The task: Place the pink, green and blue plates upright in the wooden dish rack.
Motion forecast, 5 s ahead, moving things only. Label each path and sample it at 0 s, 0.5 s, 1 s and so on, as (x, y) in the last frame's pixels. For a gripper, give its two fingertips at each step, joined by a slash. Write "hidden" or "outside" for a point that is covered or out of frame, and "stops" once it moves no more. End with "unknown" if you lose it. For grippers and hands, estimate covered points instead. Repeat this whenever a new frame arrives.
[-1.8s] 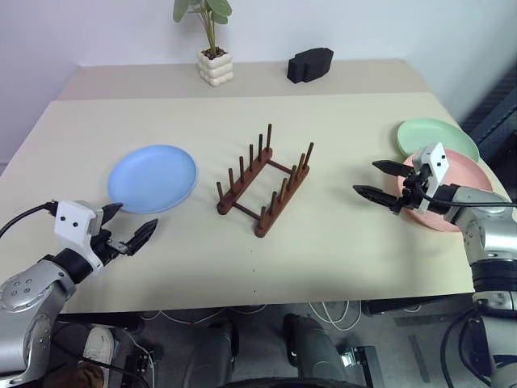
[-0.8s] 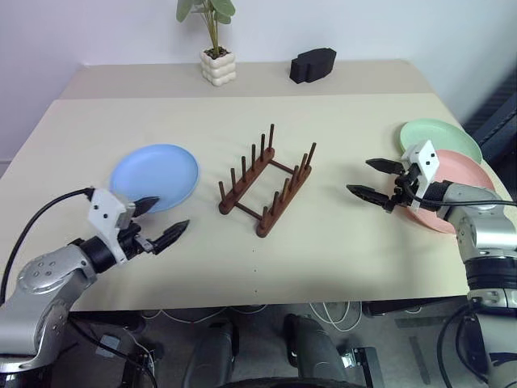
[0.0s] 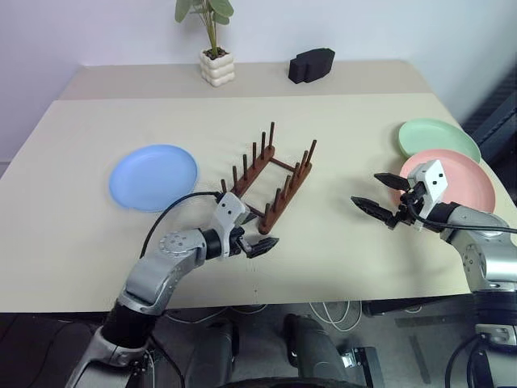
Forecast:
wooden dish rack: (267, 182) (278, 177) (294, 178) (304, 184) (305, 187) (306, 188) (305, 184) (302, 175) (301, 169) stops
left gripper: (259, 213)/(279, 239) (260, 213)/(271, 224) (260, 210)/(266, 220) (259, 208)/(264, 221) (252, 213)/(256, 224) (241, 221)/(243, 229) (261, 221)/(263, 223) (261, 206)/(264, 208) (256, 200)/(259, 202) (252, 206)/(254, 208) (272, 224)/(273, 227)
right gripper: (373, 175)/(351, 198) (375, 177)/(352, 199) (375, 186)/(354, 208) (380, 197)/(359, 220) (377, 210)/(363, 226) (367, 226)/(364, 230) (341, 220)/(339, 223) (335, 203)/(333, 205) (331, 197)/(329, 200) (391, 182)/(372, 195) (423, 189)/(398, 204)

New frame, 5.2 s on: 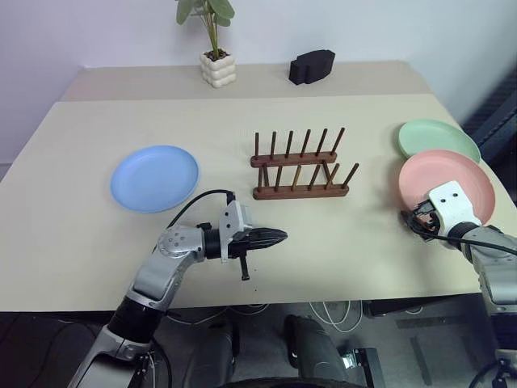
pink plate: (446, 191) (448, 194) (444, 69) (396, 44) (366, 74) (357, 98) (354, 116) (350, 138) stops
left gripper: (287, 234)/(288, 237) (290, 236)/(291, 238) (291, 231)/(292, 233) (284, 227)/(285, 229) (280, 225)/(281, 228) (278, 224)/(279, 227) (277, 225)/(278, 227) (275, 224)/(276, 226) stops
right gripper: (425, 199)/(401, 212) (418, 206)/(410, 211) (417, 102)/(405, 108) (394, 53)/(388, 58) (375, 74)/(371, 76) (368, 95)/(365, 97) (367, 108)/(364, 110) (386, 97)/(378, 99) (417, 93)/(402, 96) (421, 136)/(402, 146) (423, 158)/(412, 166)

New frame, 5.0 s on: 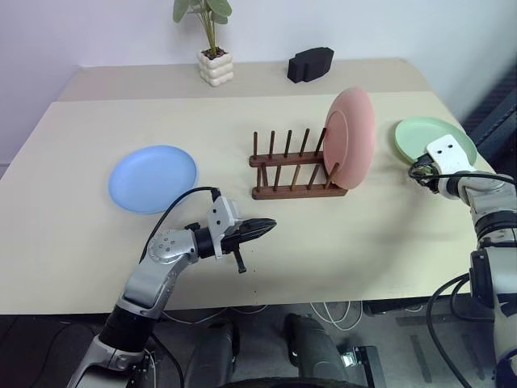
green plate: (437, 147) (445, 145) (444, 147) (444, 147) (446, 146) (448, 149) (451, 148) (455, 146) (460, 152) (457, 157) (459, 157)
right gripper: (423, 158)/(412, 166) (426, 156)/(418, 163) (428, 154)/(416, 167) (429, 154)/(411, 173) (430, 153)/(417, 169) (428, 151)/(420, 162) (429, 151)/(422, 161) (431, 151)/(427, 159) (433, 150)/(428, 158) (432, 149)/(415, 170) (430, 149)/(418, 166)

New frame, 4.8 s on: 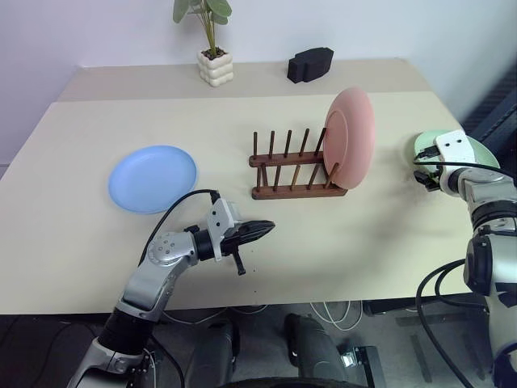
pink plate: (350, 138) (350, 138) (350, 138) (350, 138) (350, 138) (350, 138) (350, 138) (350, 138) (350, 138) (362, 140) (371, 141)
green plate: (457, 157) (463, 158) (457, 78) (400, 13) (309, 36) (295, 71) (301, 103) (309, 108) (311, 118) (311, 133) (311, 139)
left gripper: (274, 223)/(275, 226) (273, 222)/(274, 225) (272, 222)/(273, 224) (258, 204)/(259, 206) (236, 187)/(237, 189) (234, 179)/(236, 181) (237, 173)/(239, 175) (240, 177)/(241, 179) (240, 177)/(242, 179) (240, 177)/(243, 179) (234, 168)/(236, 171)
right gripper: (431, 150)/(414, 172) (430, 149)/(423, 157) (428, 94)/(423, 98) (387, 16)/(382, 17) (329, 30)/(325, 32) (316, 65)/(312, 67) (313, 99)/(310, 101) (321, 101)/(317, 103) (323, 107)/(319, 109) (324, 108)/(319, 110) (338, 75)/(329, 76)

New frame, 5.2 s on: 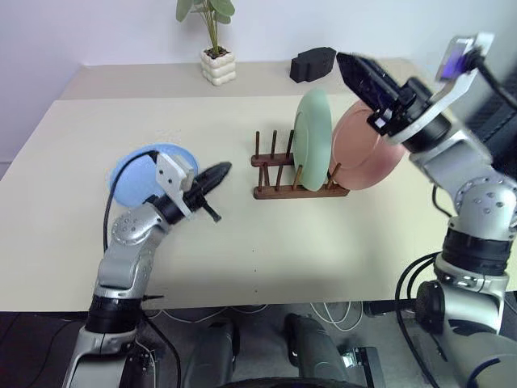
blue plate: (153, 179) (153, 179) (153, 179) (153, 175) (184, 124) (220, 64) (217, 61) (220, 64) (237, 23) (252, 68) (260, 100)
left gripper: (229, 162)/(232, 165) (73, 139)/(115, 136) (100, 197)/(125, 183) (110, 187)/(115, 182) (131, 118)/(138, 115) (156, 42)/(164, 40) (153, 41)/(161, 39) (79, 8)/(136, 0) (95, 91)/(140, 91) (169, 150)/(202, 166) (188, 160)/(218, 181)
right gripper: (347, 53)/(337, 54) (281, 102)/(263, 146) (254, 129)/(245, 182) (259, 133)/(250, 182) (247, 115)/(240, 164) (233, 95)/(229, 143) (221, 126)/(225, 136) (221, 125)/(225, 135) (247, 50)/(229, 60) (260, 76)/(250, 80) (264, 88)/(257, 90)

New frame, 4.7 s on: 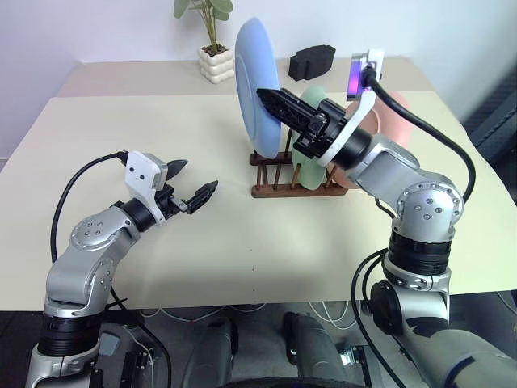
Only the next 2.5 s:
blue plate: (258, 88) (262, 108) (266, 127) (269, 139) stops
left gripper: (188, 161)/(218, 181) (188, 160)/(218, 180) (188, 159)/(218, 179) (188, 158)/(219, 179) (201, 159)/(230, 181) (212, 163)/(239, 186)
right gripper: (263, 89)/(257, 91) (265, 88)/(257, 89) (267, 87)/(257, 88) (299, 55)/(282, 59) (392, 68)/(379, 74) (401, 103)/(397, 112)

